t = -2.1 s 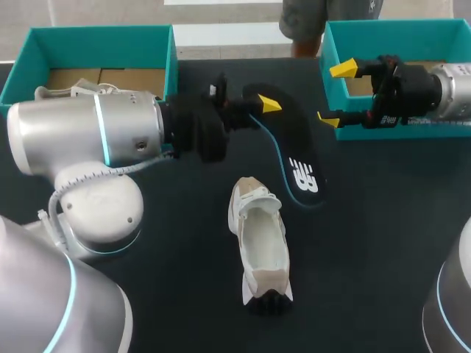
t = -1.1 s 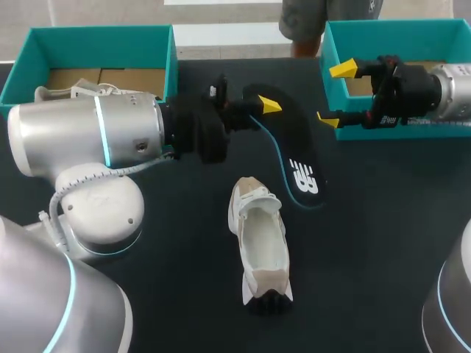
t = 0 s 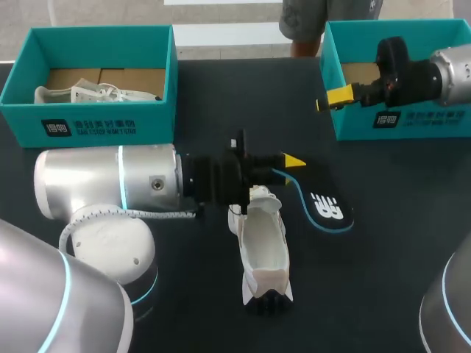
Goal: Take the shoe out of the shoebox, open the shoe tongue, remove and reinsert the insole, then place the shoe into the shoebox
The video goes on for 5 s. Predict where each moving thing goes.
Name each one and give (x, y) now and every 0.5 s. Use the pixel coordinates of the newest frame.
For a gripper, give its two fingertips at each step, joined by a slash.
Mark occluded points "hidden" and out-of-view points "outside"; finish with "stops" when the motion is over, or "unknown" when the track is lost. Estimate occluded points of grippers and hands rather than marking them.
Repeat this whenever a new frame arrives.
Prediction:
black insole with blue edge: (308, 187) (303, 212) (302, 218) (301, 246) (288, 253) (288, 252) (288, 252) (288, 252) (287, 251) (288, 251) (287, 256)
robot's left gripper: (304, 169)/(304, 173) (299, 195)/(299, 198) (299, 200)/(299, 203) (295, 233)/(295, 237) (285, 238)/(286, 241) stops
robot's right gripper: (326, 104)/(317, 109) (329, 147)/(317, 128) (330, 152)/(319, 126) (334, 191)/(318, 159) (340, 216)/(321, 180) (341, 222)/(322, 185) (334, 252)/(318, 211) (324, 257)/(310, 216) (323, 263)/(309, 220) (307, 267)/(296, 225) (304, 261)/(295, 220)

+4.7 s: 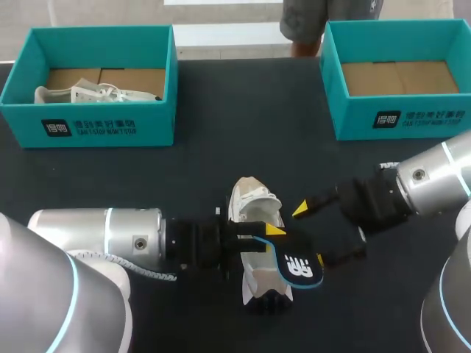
black insole with blue edge: (288, 252) (286, 258) (284, 263) (279, 270) (272, 272) (269, 262) (269, 266) (270, 275) (271, 268) (270, 256) (268, 251)
robot's left gripper: (284, 237)/(284, 240) (287, 243)/(287, 246) (284, 253)/(284, 256) (282, 254)/(282, 257) (274, 257)/(274, 260) (274, 249)/(274, 252) (272, 248)/(272, 250) (275, 240)/(275, 256) (279, 246)/(279, 262) (279, 261)/(280, 264) (276, 249)/(277, 252)

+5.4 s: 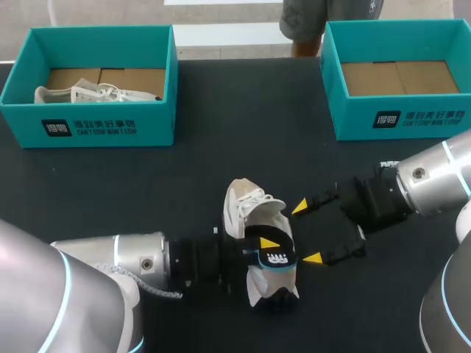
black insole with blue edge: (269, 248) (266, 252) (264, 243) (262, 235) stops
robot's left gripper: (278, 249)/(278, 252) (282, 242)/(283, 260) (279, 258)/(279, 261) (279, 247)/(279, 250) (283, 243)/(284, 262) (283, 254)/(283, 258) (288, 247)/(288, 251) (293, 242)/(293, 245) (289, 240)/(291, 261) (285, 255)/(285, 262) (279, 251)/(279, 254)

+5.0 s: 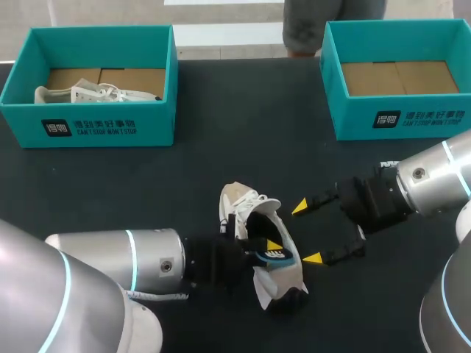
robot's left gripper: (279, 251)/(279, 254) (281, 244)/(281, 248) (283, 240)/(283, 259) (283, 244)/(283, 258) (286, 247)/(286, 258) (284, 249)/(284, 252) (286, 247)/(286, 253) (287, 236)/(286, 256) (288, 238)/(287, 261) (286, 234)/(285, 261) (281, 217)/(282, 257)

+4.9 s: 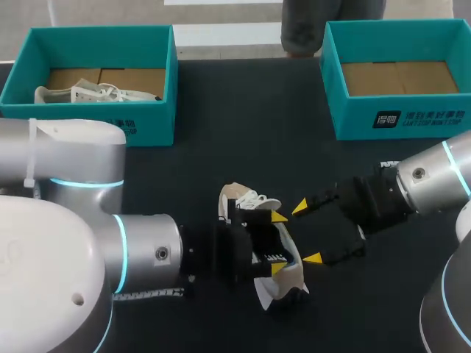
robot's left gripper: (283, 224)/(284, 260) (274, 200)/(279, 242) (271, 187)/(279, 236) (268, 166)/(280, 213) (262, 161)/(280, 206) (252, 148)/(274, 188) (244, 137)/(271, 172) (234, 143)/(267, 171) (232, 138)/(257, 171) (250, 131)/(256, 161) (265, 151)/(264, 153)

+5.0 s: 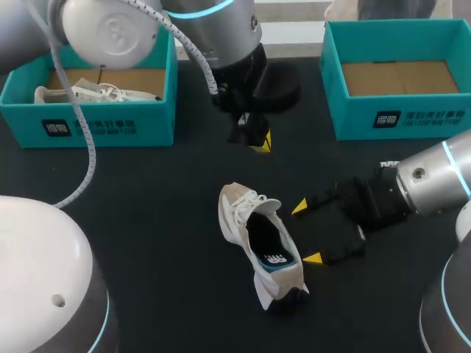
robot's left gripper: (265, 151)/(264, 153) (266, 150)/(266, 151) (267, 150)/(267, 151) (267, 150)/(267, 151) (270, 148)/(270, 149) (270, 161)/(270, 162) (272, 160)/(271, 161) (272, 160)/(271, 161) (272, 160)/(271, 161) (271, 178)/(271, 178) (290, 191)/(289, 191)
robot's right gripper: (305, 261)/(295, 220) (313, 257)/(301, 217) (350, 226)/(330, 189) (382, 213)/(360, 176) stops

